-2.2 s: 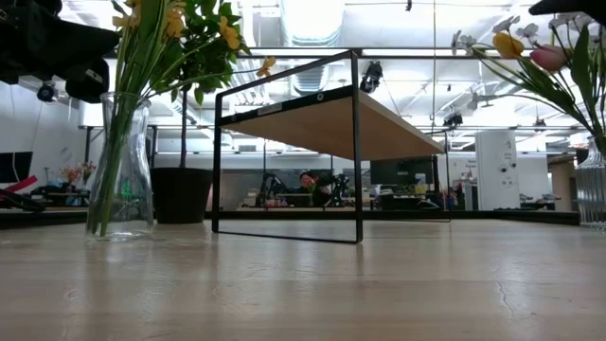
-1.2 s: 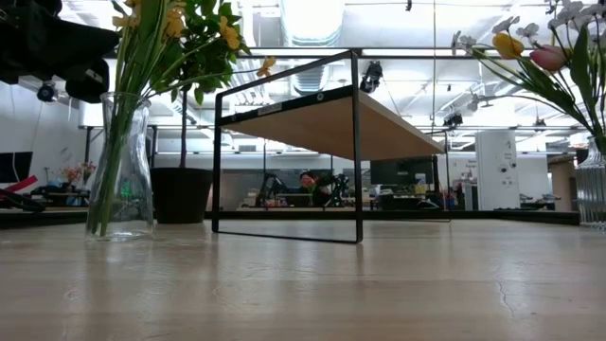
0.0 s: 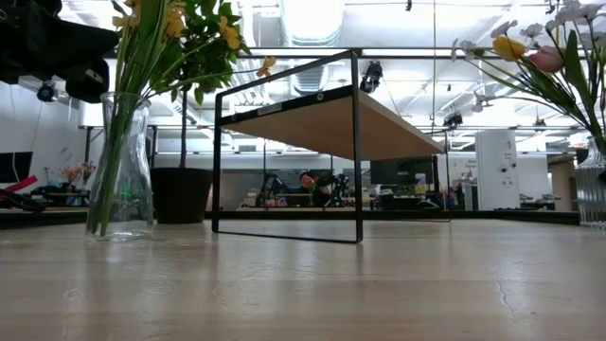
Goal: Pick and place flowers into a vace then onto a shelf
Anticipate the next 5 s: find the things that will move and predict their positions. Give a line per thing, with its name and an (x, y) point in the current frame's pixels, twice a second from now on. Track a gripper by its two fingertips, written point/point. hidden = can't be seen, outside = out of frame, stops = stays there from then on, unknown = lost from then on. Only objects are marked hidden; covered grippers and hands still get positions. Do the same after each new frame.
robot's right gripper: outside (521, 249)/(549, 252) (572, 198)/outside (586, 188)/outside outside (597, 174)/outside (572, 174)/outside (564, 174)/outside (560, 176)/outside (559, 177)/outside (547, 178)/outside

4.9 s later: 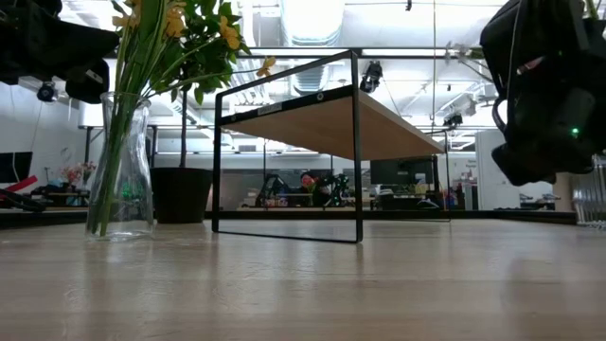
ribbed glass vase: (596, 188) (587, 187) (587, 187) (589, 186) (559, 175) (544, 181) (549, 187) (550, 187) (540, 187) stops
bouquet of tulips and white flowers: (555, 88) (552, 85) (552, 85) (538, 91) (516, 78) (485, 80) (481, 80) (501, 70) (513, 70) (510, 65) (510, 65)
robot's right gripper: (552, 179)/outside (544, 179)/(601, 152) (553, 180)/outside (564, 173)/(599, 157) (547, 168)/(578, 156) (484, 96)/(500, 95) (477, 58)/(481, 59) (500, 83)/(514, 85) (516, 83)/(532, 86) (511, 64)/(528, 76) (537, 58)/(548, 74)

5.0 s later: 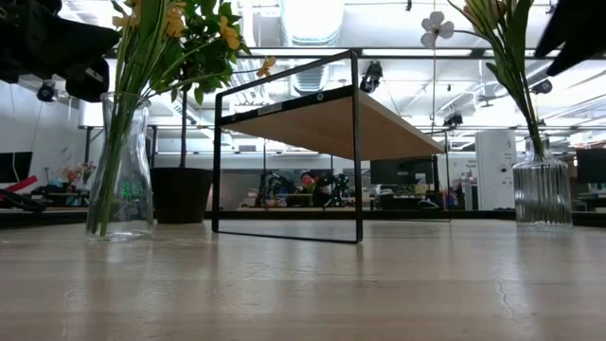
ribbed glass vase: (542, 188) (542, 188) (542, 188) (542, 188) (542, 188) (538, 188) (526, 188) (518, 173) (482, 100) (450, 40) (411, 47)
bouquet of tulips and white flowers: (510, 65) (507, 66) (505, 66) (505, 66) (505, 66) (501, 67) (486, 69) (479, 57) (471, 8) hidden hidden
robot's right gripper: (537, 58)/(548, 74) (561, 121)/(578, 121) (533, 139)/(564, 138) (542, 154)/(576, 151) (530, 170)/(576, 163) (517, 190)/(566, 176) (508, 197)/(543, 190) (508, 189)/(543, 184) (466, 96)/(488, 101) (445, 44)/(465, 47) (404, 51)/(422, 54)

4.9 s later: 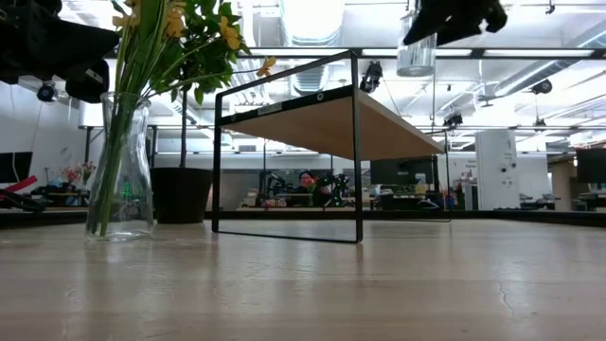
ribbed glass vase: (417, 40) (389, 76) (382, 84) (376, 93) (375, 98) stops
bouquet of tulips and white flowers: hidden (389, 8) (385, 17) (381, 26) stops
robot's left gripper: (115, 42)/(115, 42) (115, 42)/(115, 42) (115, 42)/(115, 42) (115, 42)/(115, 42) (115, 42)/(115, 42) (115, 42)/(115, 42) (115, 42)/(115, 42) (114, 42)/(114, 42) (114, 43)/(114, 43) (115, 44)/(115, 44) (123, 73)/(95, 48)
robot's right gripper: (409, 43)/(427, 46) (382, 77)/(398, 80) (375, 108)/(390, 110) (371, 109)/(386, 112) (371, 111)/(389, 115) (402, 79)/(413, 93) (456, 42)/(440, 70) (498, 33)/(466, 58) (490, 54)/(489, 54) (493, 50)/(492, 50) (493, 49)/(492, 49)

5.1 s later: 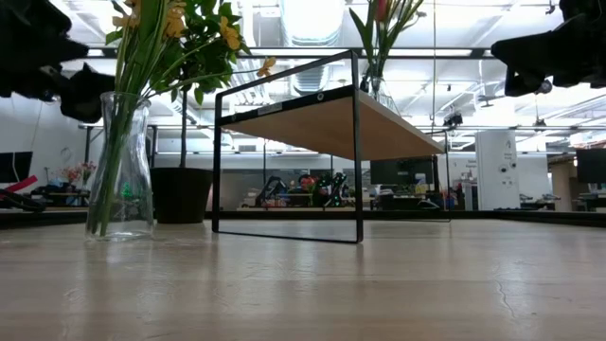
smooth glass vase with yellow flowers: (127, 133) (127, 133) (127, 133) (128, 132) (136, 118) (184, 14) (276, 11) (314, 27) (310, 35) stops
robot's left gripper: (123, 81)/(93, 53) (129, 130)/(107, 111) (145, 139)/(124, 121) (158, 128)/(141, 113) (158, 117)/(150, 105) outside outside (296, 20)/(307, 8) (293, 46)/(305, 35) (291, 40)/(307, 25) (266, 18)/outside

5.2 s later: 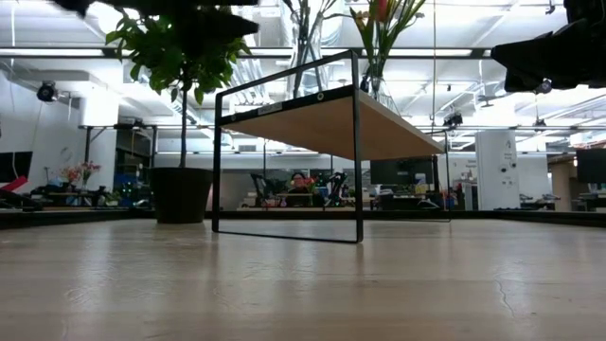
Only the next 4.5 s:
robot's left gripper: (249, 20)/outside (207, 39)/(196, 16) (206, 48)/(204, 46) (172, 47)/(172, 47) (141, 45)/(141, 45) (141, 63)/(141, 63) (142, 64)/(142, 64) (143, 72)/(143, 72) (143, 73)/(143, 73) (146, 83)/(146, 83)
robot's right gripper: (493, 53)/(492, 53) (493, 53)/(492, 53) (482, 61)/(482, 61) (488, 59)/(487, 59) (482, 78)/(482, 78) (530, 24)/(529, 24) (497, 64)/(497, 64) (487, 72)/(487, 72) stops

